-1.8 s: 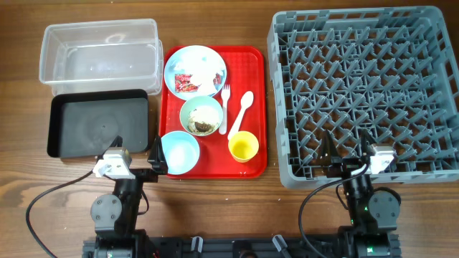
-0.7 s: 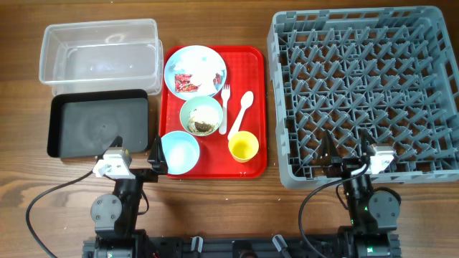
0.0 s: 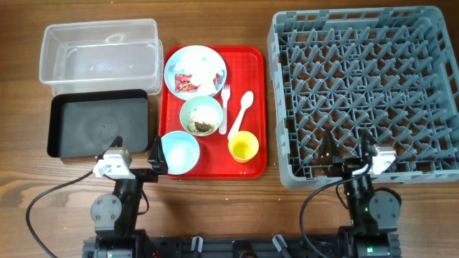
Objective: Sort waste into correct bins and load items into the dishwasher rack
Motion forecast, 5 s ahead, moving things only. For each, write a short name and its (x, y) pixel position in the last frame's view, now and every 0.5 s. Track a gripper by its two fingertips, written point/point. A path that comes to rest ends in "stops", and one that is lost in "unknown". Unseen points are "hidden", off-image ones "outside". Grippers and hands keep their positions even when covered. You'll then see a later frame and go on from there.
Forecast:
crumpled white napkin: (201, 73) (201, 73) (201, 73) (201, 73) (196, 64) (190, 52) (176, 47) (148, 51) (121, 55) (105, 58) (105, 58)
red wrapper: (196, 82) (196, 82) (196, 82) (196, 82) (193, 70) (189, 55) (177, 50) (153, 58) (129, 66) (115, 71) hidden
green bowl: (202, 115) (202, 115) (202, 115) (202, 115) (202, 115) (202, 115) (202, 115) (202, 115) (202, 115) (201, 116) (174, 109)
rice and food scraps: (203, 121) (203, 121) (203, 121) (203, 121) (203, 121) (203, 121) (203, 121) (203, 121) (203, 121) (203, 122) (175, 114)
robot's left gripper: (122, 137)/(158, 136) (120, 122)/(158, 126) (142, 41)/(181, 41) (193, 65)/(224, 69) (190, 77)/(217, 66) (203, 75)/(203, 75) (125, 17)/(125, 17) (105, 44)/(126, 26) (212, 100)/(231, 99) (218, 119)/(225, 119) (223, 99)/(223, 99)
robot's right gripper: (327, 130)/(362, 130) (328, 122)/(369, 115) (330, 71)/(373, 67) (321, 79)/(360, 77) (320, 83)/(359, 81) stops

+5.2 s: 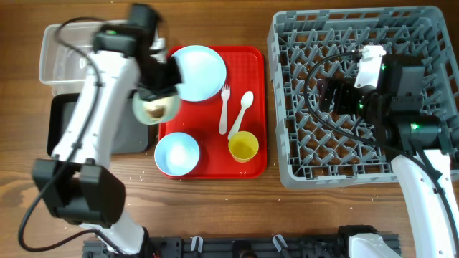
green bowl: (156, 104) (110, 113) (107, 110) (103, 108) (118, 108) (161, 111) (203, 115) (202, 115) (202, 115) (244, 72) (302, 17)
rice and food scraps: (156, 108) (104, 123) (105, 124) stops
robot's left gripper: (182, 92)/(182, 92) (116, 100)/(116, 100) (96, 87)/(95, 87) (92, 95)/(92, 95) (98, 95)/(98, 95) (216, 100)/(216, 100) (209, 113)/(227, 114) (159, 97)/(178, 89) (130, 98)/(153, 87) (124, 97)/(149, 86) (120, 98)/(153, 83)
robot's right gripper: (319, 83)/(357, 82) (319, 83)/(357, 82) (319, 83)/(357, 82) (317, 84)/(354, 82) (317, 81)/(355, 80) (317, 79)/(354, 79) (314, 76)/(350, 76) (257, 72)/(282, 73) (215, 102)/(231, 101) (224, 110)/(225, 110) outside

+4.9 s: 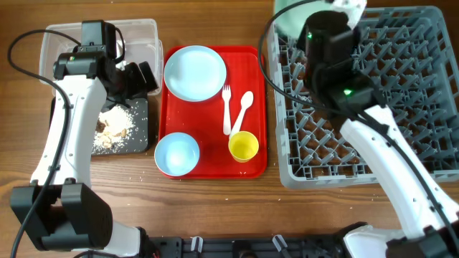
green bowl: (300, 14) (311, 26) (303, 39) (295, 43) (294, 54) stops
light blue bowl: (177, 154) (177, 154) (177, 154) (177, 154) (177, 154) (177, 154) (177, 154) (177, 154) (177, 154) (197, 112) (293, 74)
robot's left gripper: (120, 99)/(153, 84) (120, 98)/(153, 83) (119, 98)/(153, 83) (119, 97)/(153, 82) (119, 97)/(153, 82) (122, 96)/(155, 81) (124, 98)/(157, 83) (121, 98)/(154, 82) (78, 109)/(107, 86) stops
robot's right gripper: (332, 12)/(332, 12) (327, 20)/(327, 20) (303, 29)/(311, 21) (266, 34)/(280, 19) (261, 26)/(284, 11) (235, 88)/(267, 79) (236, 103)/(263, 99) (204, 111)/(224, 106) (194, 150)/(203, 147) (201, 141)/(201, 141) (347, 60)/(347, 60)

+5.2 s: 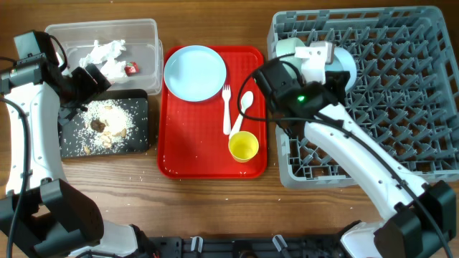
light blue bowl: (339, 69) (320, 81) (306, 96) (300, 106) stops
yellow cup: (243, 146) (243, 146) (243, 146) (243, 146) (244, 145) (244, 138) (238, 111) (231, 84) (222, 75) (212, 66) (250, 75)
robot's left gripper: (78, 109)/(107, 86) (78, 109)/(107, 86) (78, 109)/(107, 86) (78, 109)/(107, 86) (160, 105)/(188, 94) (222, 136)/(240, 137) (231, 138)/(231, 138) (218, 88)/(218, 88) (201, 65)/(201, 65) (204, 66)/(204, 66) (206, 72)/(205, 61)
robot's right gripper: (347, 74)/(347, 74) (330, 85)/(330, 85) (288, 100)/(299, 95) (260, 56)/(301, 46) (316, 58)/(354, 64) (313, 62)/(351, 67) (308, 62)/(344, 67) (250, 68)/(274, 62) (228, 68)/(237, 53) (221, 71)/(224, 58) (259, 55)/(266, 55)

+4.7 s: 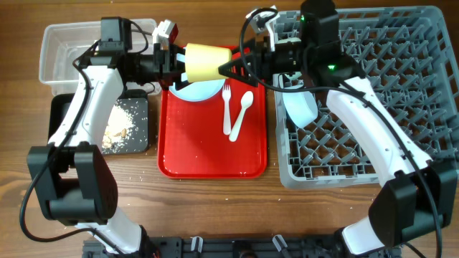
yellow cup: (208, 62) (287, 86) (315, 153) (310, 159) (306, 164) stops
light blue plate: (195, 73) (195, 73) (195, 73) (195, 73) (195, 73) (207, 69) (269, 48) (330, 26) (343, 34) (337, 46) (337, 47)
robot's left gripper: (206, 71)/(204, 62) (195, 77)/(206, 65) (167, 88)/(187, 76) (166, 89)/(187, 77) (132, 81)/(163, 66) stops
robot's right gripper: (220, 70)/(223, 59) (287, 78)/(302, 83) (311, 147)/(335, 152) (295, 121)/(326, 127) (212, 69)/(235, 69) (221, 80)/(227, 81) (258, 37)/(259, 37) (391, 12)/(391, 12) (340, 41)/(364, 33) (289, 30)/(330, 21) (230, 105)/(246, 106)

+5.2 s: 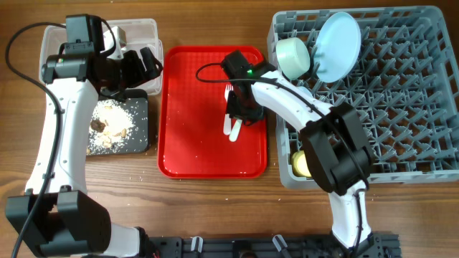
white plastic spoon: (242, 115) (242, 97) (325, 109) hidden hidden (326, 126) stops
white plastic fork: (228, 110) (227, 110) (227, 110) (227, 110) (227, 110) (228, 109) (264, 88) (315, 109) (334, 133) stops
robot's right gripper: (237, 116)/(246, 117) (237, 106)/(238, 106) (342, 87)/(343, 87) (320, 70)/(337, 69) (218, 88)/(242, 88) (224, 92)/(232, 93) (235, 95)/(236, 95) (340, 84)/(341, 84) (325, 72)/(370, 66) (333, 81)/(384, 69) (321, 120)/(364, 111)

